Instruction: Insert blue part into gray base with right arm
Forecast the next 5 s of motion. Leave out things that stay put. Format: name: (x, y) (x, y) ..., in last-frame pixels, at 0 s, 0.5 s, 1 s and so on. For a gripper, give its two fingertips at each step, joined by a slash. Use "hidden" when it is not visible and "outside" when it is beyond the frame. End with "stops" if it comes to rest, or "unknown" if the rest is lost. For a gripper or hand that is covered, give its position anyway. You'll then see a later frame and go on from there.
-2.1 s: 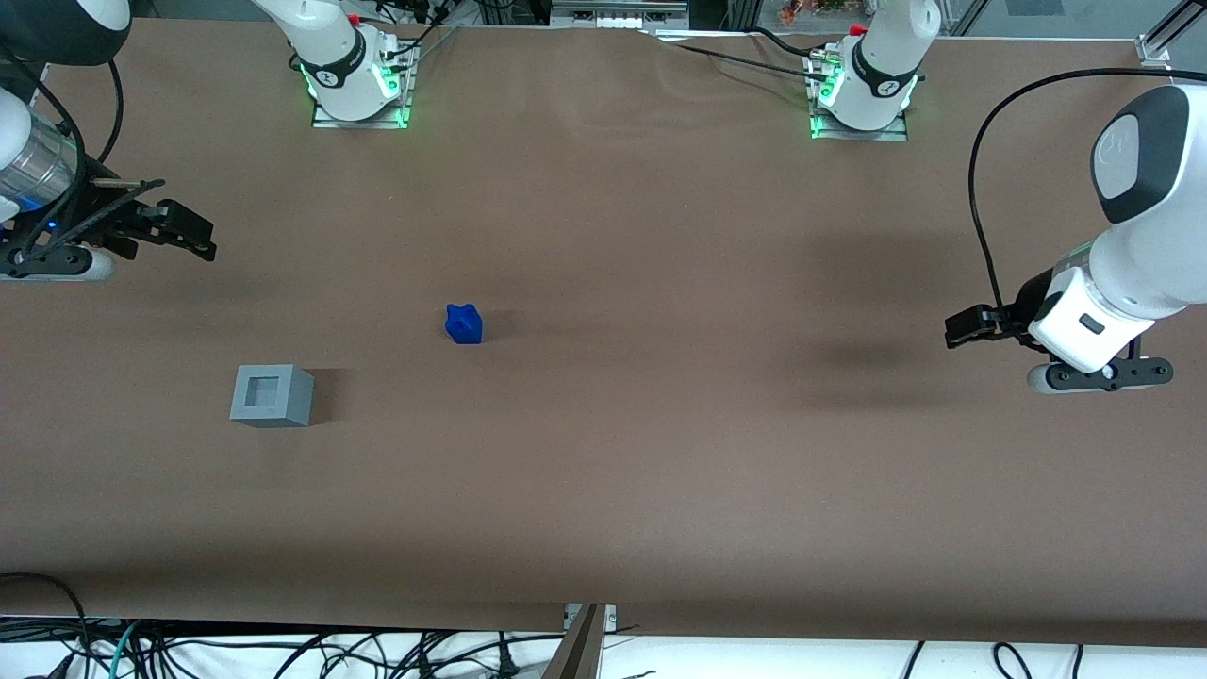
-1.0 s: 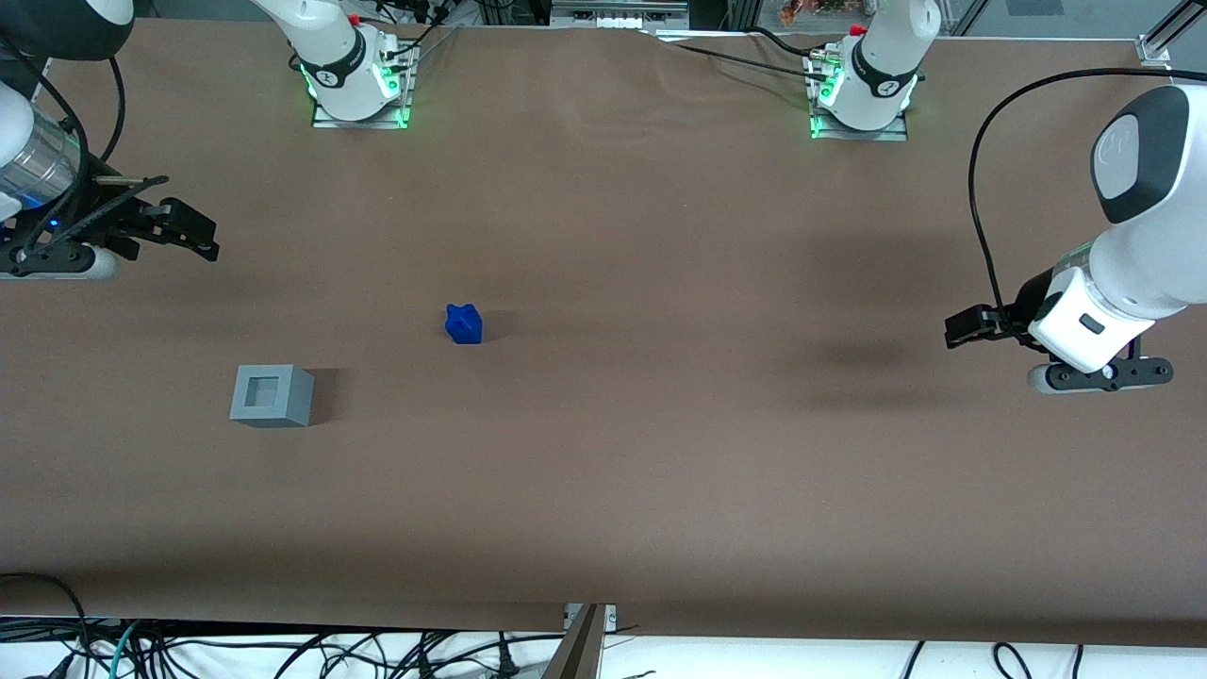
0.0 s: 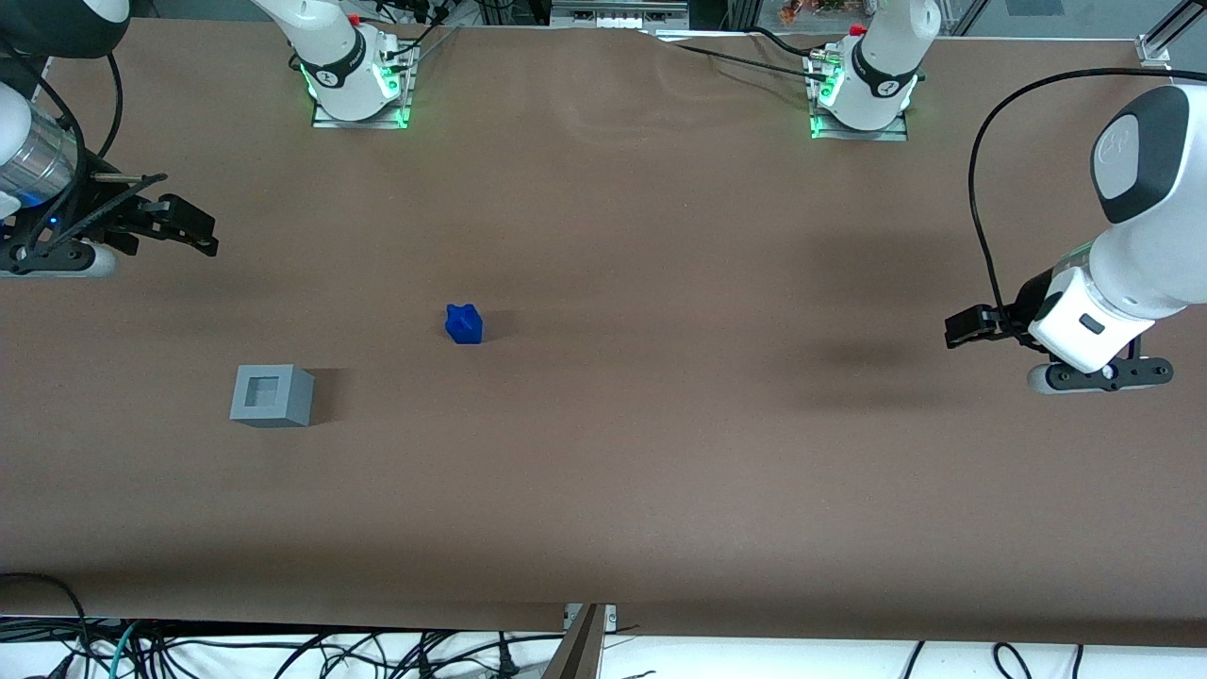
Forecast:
blue part: (464, 323) (464, 323) (464, 323) (464, 323) (464, 323) (464, 323) (464, 323) (464, 323) (464, 323) (439, 330) (400, 343)
gripper: (139, 250)/(211, 250) (139, 249)/(211, 250) (142, 252)/(214, 253) (144, 252)/(216, 253) (161, 252)/(233, 250) (222, 253)/(293, 244) (347, 274)/(412, 267) (408, 308)/(462, 307) (437, 313)/(487, 313) (444, 323)/(486, 323) (451, 326)/(478, 326)

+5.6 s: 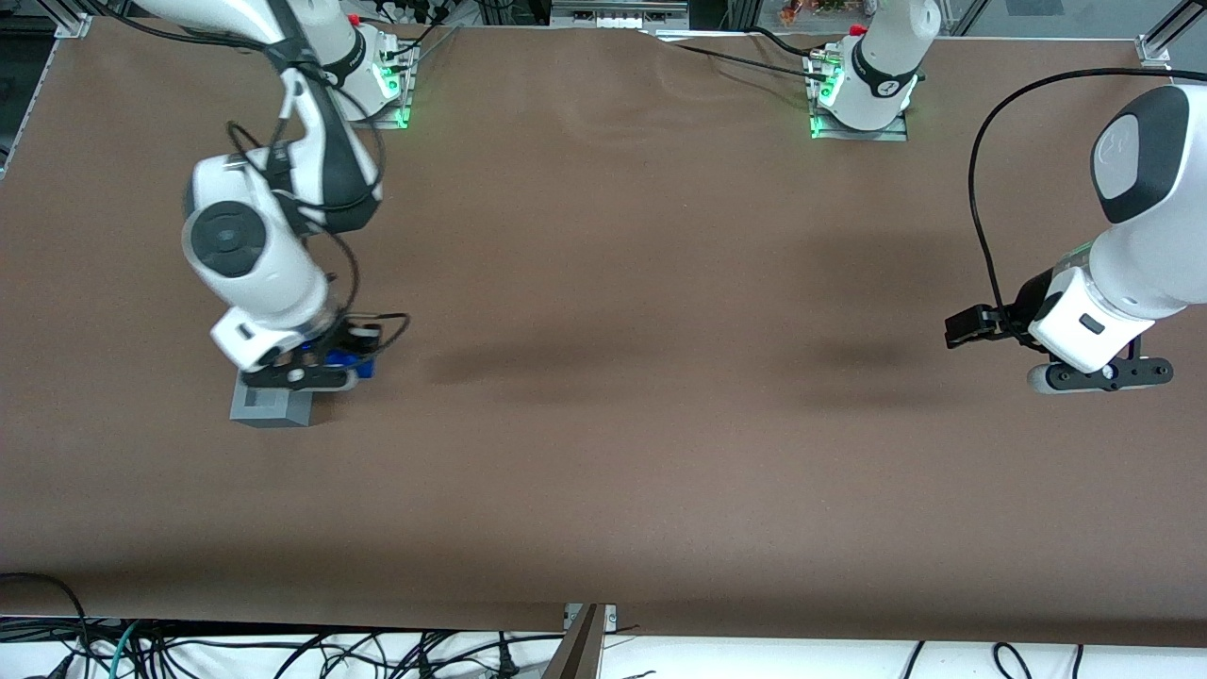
blue part: (351, 358) (261, 379) (253, 385) stops
gripper: (331, 357)/(363, 357) (227, 375)/(260, 375) (234, 386)/(265, 383) (229, 385)/(260, 383) (230, 385)/(261, 382) (232, 386)/(262, 382) (232, 388)/(263, 384) (232, 390)/(262, 387) (234, 391)/(266, 388) (216, 395)/(272, 390) (175, 349)/(238, 342)

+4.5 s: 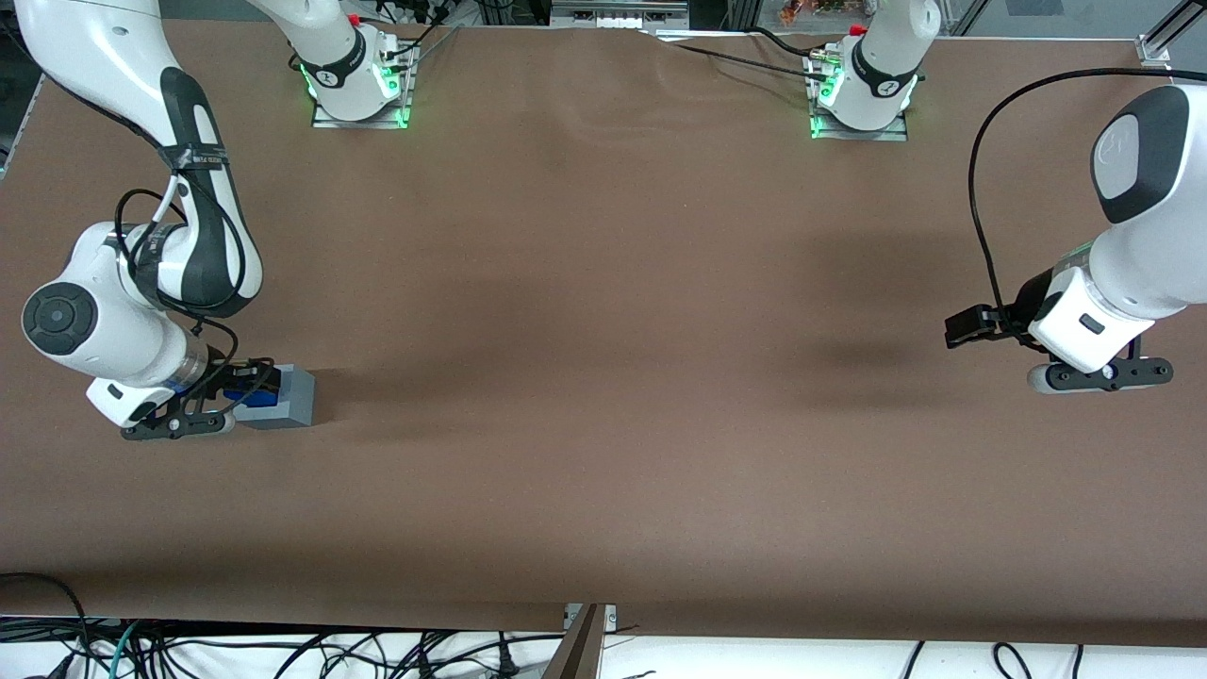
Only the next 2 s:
gripper: (217, 395)/(273, 389) (178, 353)/(240, 346) (141, 298)/(210, 287) (118, 268)/(190, 257) (94, 255)/(167, 247)

